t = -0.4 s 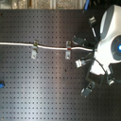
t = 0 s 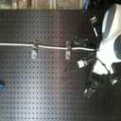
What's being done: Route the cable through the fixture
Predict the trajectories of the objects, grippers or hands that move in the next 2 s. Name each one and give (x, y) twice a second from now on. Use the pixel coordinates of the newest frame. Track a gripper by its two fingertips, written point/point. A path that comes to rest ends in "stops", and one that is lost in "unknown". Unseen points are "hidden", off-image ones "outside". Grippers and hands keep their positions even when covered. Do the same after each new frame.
robot's right gripper: (96, 53)/(97, 52) (100, 49)/(100, 47) (99, 48)/(99, 47) (97, 48)/(97, 47) (95, 48)/(95, 47)

